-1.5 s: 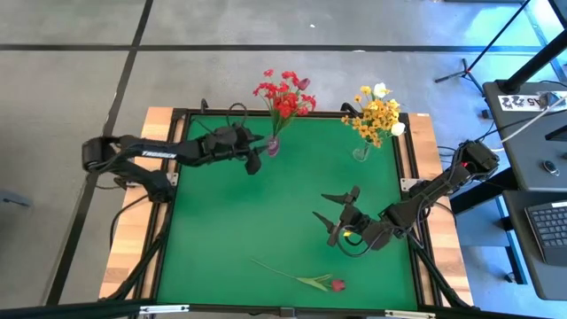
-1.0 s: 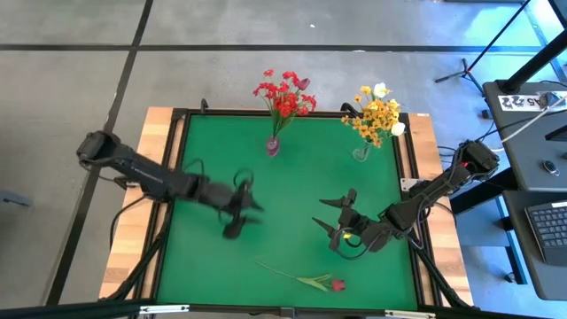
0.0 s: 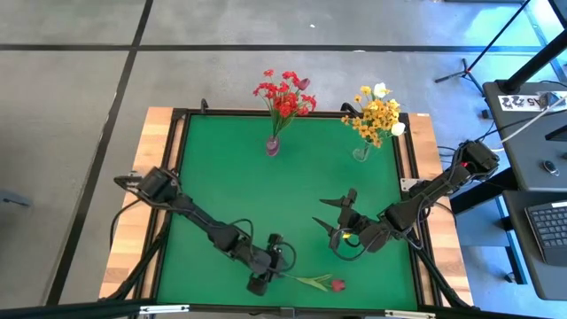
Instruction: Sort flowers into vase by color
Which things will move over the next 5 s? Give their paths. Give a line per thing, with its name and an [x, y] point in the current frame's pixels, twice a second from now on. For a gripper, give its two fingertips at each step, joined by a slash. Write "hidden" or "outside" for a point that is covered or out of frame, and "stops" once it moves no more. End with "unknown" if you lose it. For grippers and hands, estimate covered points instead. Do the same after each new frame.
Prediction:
red tulip with green stem: [308, 279] [308, 272] [308, 266] [306, 232] [302, 198] [296, 181] [299, 183] [303, 184] [305, 178] [317, 185] [319, 184]
robot's left gripper: [287, 266]/[283, 276] [276, 261]/[273, 271] [275, 258]/[275, 259] [270, 234]/[270, 234] [268, 214]/[268, 214] [262, 199]/[262, 199] [270, 206]/[270, 206] [271, 205]/[271, 205] [272, 200]/[272, 200] [283, 205]/[283, 205] [284, 204]/[284, 204]
robot's right gripper: [313, 217]/[319, 201] [313, 216]/[320, 200] [313, 216]/[320, 200] [313, 215]/[320, 199] [311, 221]/[316, 203] [319, 233]/[323, 213] [318, 205]/[321, 189] [313, 195]/[313, 179] [305, 196]/[306, 179] [295, 195]/[296, 177] [293, 200]/[293, 183]

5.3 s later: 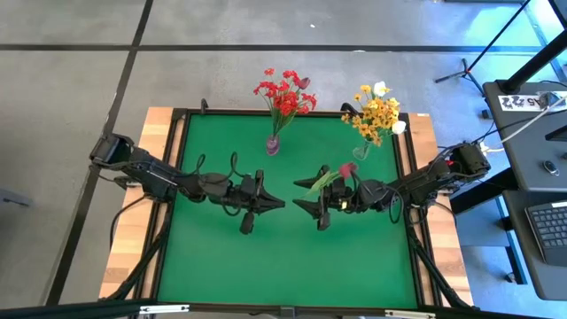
robot's left gripper: [284, 205]/[284, 205] [284, 205]/[284, 205] [284, 206]/[284, 206] [284, 201]/[283, 209] [294, 198]/[294, 208] [295, 194]/[295, 203] [295, 197]/[295, 197] [293, 196]/[293, 196] [294, 199]/[294, 201] [297, 197]/[297, 201] [297, 196]/[297, 196]
robot's right gripper: [293, 200]/[294, 183] [291, 199]/[292, 191] [291, 197]/[291, 196] stops

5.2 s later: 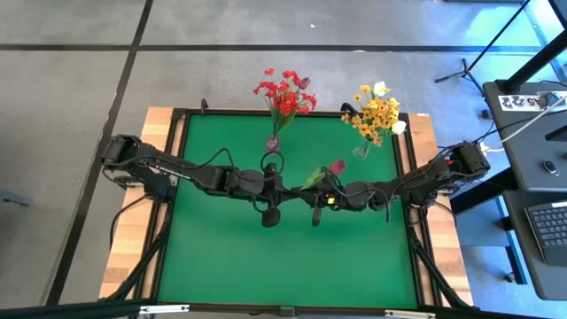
red tulip with green stem: [315, 182] [313, 194] [307, 214] [302, 214] [303, 218] [303, 218] [303, 214] [301, 206] [296, 193] [293, 188] [292, 187]
robot's left gripper: [296, 193]/[296, 193] [296, 194]/[296, 194] [293, 185]/[293, 185] [286, 184]/[286, 184] [284, 193]/[284, 193] [285, 200]/[285, 200] [283, 200]/[283, 200] [272, 195]/[271, 195] [258, 178]/[257, 186] [254, 178]/[254, 187] [235, 165]/[235, 175]
robot's right gripper: [291, 195]/[291, 195] [291, 208]/[291, 197] [299, 208]/[299, 193] [304, 208]/[306, 194] [310, 219]/[313, 205] [308, 221]/[311, 208] [310, 217]/[311, 213] [309, 209]/[310, 209] [304, 196]/[304, 196] [300, 192]/[300, 192] [300, 193]/[300, 193]

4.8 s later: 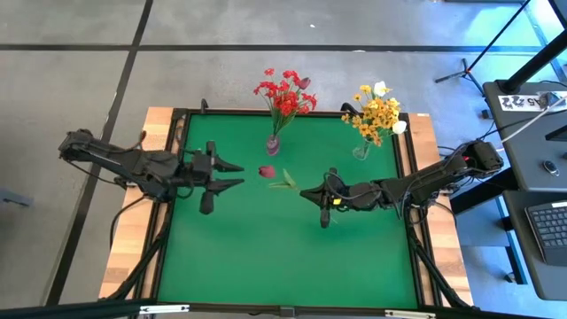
red tulip with green stem: [292, 188] [292, 187] [292, 186] [293, 187] [293, 187] [292, 186] [292, 186] [284, 178] [270, 159] [259, 138] [256, 121]
robot's left gripper: [244, 170]/[244, 180] [242, 174]/[242, 183] [272, 187]/[271, 196] [296, 189]/[295, 200] [296, 183]/[297, 193] [296, 184]/[297, 190] [297, 187]/[297, 187] [293, 184]/[293, 184] [269, 152]/[269, 152] [259, 132]/[259, 133] [257, 118]/[257, 118]
robot's right gripper: [300, 193]/[300, 193] [299, 192]/[299, 192] [298, 191]/[298, 191] [298, 193]/[298, 193] [298, 194]/[298, 194] [298, 193]/[298, 193] [298, 193]/[298, 192] [299, 197]/[301, 187] [303, 196]/[307, 184] stops

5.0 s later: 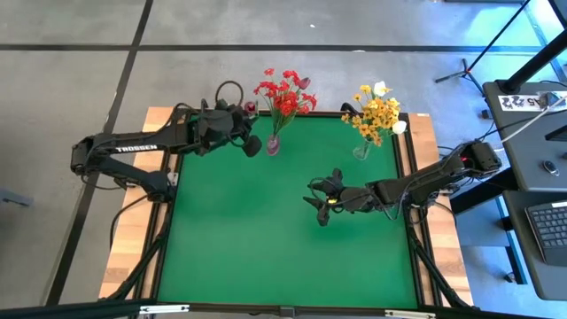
red tulip with green stem: [256, 121] [261, 121] [262, 122] [266, 123] [270, 124] [271, 125] [272, 127] [271, 133] [268, 139] stops
robot's left gripper: [257, 118]/[257, 118] [259, 117]/[259, 117] [261, 116]/[261, 116] [264, 120]/[264, 120] [267, 122]/[267, 123] [269, 125]/[269, 126] [269, 126]/[271, 128] [269, 126]/[274, 133] [263, 133]/[268, 140] [260, 134]/[264, 142] [268, 132]/[272, 140]

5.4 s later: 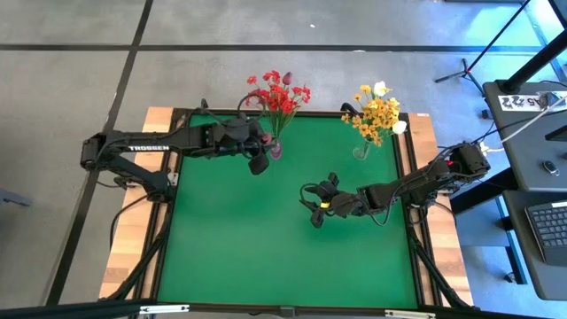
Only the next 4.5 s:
red tulip with green stem: [270, 143] [267, 141] [263, 147] [266, 154] [273, 159] stops
robot's left gripper: [268, 135]/[273, 146] [261, 130]/[267, 143] [261, 130]/[267, 143] [262, 124]/[268, 138] [252, 137]/[254, 154] [237, 151]/[237, 164] [230, 158]/[229, 170] [230, 160]/[230, 169] [215, 155]/[215, 160] [222, 165]/[222, 165]
robot's right gripper: [299, 200]/[304, 190] [299, 200]/[304, 190] [300, 201]/[305, 191] [300, 200]/[305, 191] [298, 200]/[303, 189] [307, 193]/[310, 180] [332, 189]/[335, 177] [348, 188]/[348, 178] [369, 174]/[369, 169] [369, 177]/[369, 176]

